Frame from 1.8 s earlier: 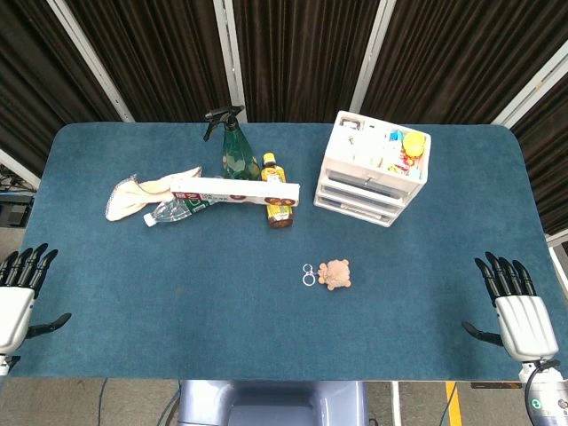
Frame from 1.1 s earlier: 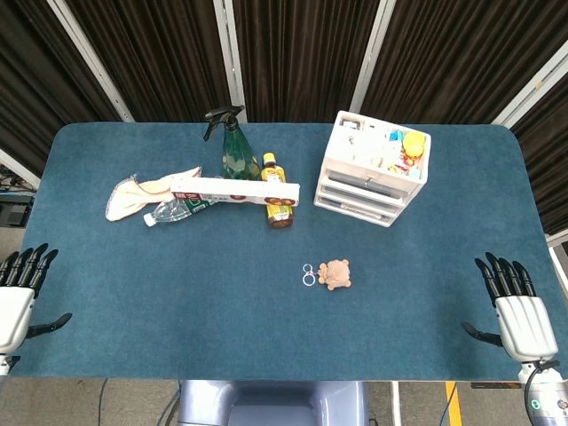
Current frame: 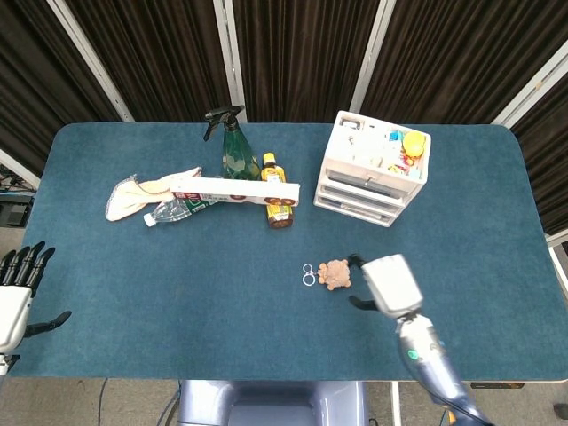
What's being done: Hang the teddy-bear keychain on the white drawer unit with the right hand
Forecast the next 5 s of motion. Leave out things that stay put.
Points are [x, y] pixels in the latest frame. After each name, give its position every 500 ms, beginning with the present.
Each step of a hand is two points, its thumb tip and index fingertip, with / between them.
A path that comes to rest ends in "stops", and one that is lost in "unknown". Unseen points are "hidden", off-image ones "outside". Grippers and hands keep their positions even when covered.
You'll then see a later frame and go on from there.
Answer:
teddy-bear keychain: [331, 274] [331, 274] [331, 274] [331, 274] [331, 274] [331, 274] [331, 274] [331, 274] [331, 274] [323, 274] [309, 268]
right robot hand: [349, 297]/[348, 260] [298, 302]/[298, 281] [301, 291]/[301, 274] [303, 281]/[303, 269] [304, 279]/[304, 271] [306, 277]/[305, 271] [307, 276]/[307, 272] [308, 278]/[309, 274] [307, 279]/[309, 275] [304, 276]/[306, 271] [299, 256]/[303, 251]

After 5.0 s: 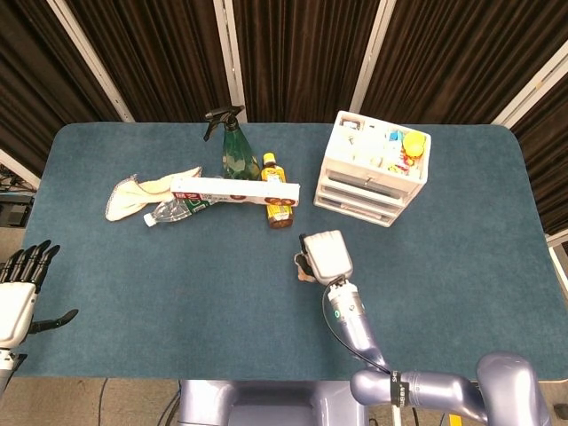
teddy-bear keychain: [309, 268] [313, 234] [323, 210] [341, 194] [352, 191] [353, 195] [356, 199] [357, 202] stops
right robot hand: [299, 256]/[303, 251] [312, 225]/[317, 220] [323, 201]/[330, 197] [340, 183]/[348, 180] [354, 178]/[362, 177] [357, 183]/[365, 181] [360, 187]/[367, 184] [359, 190]/[366, 187] stops

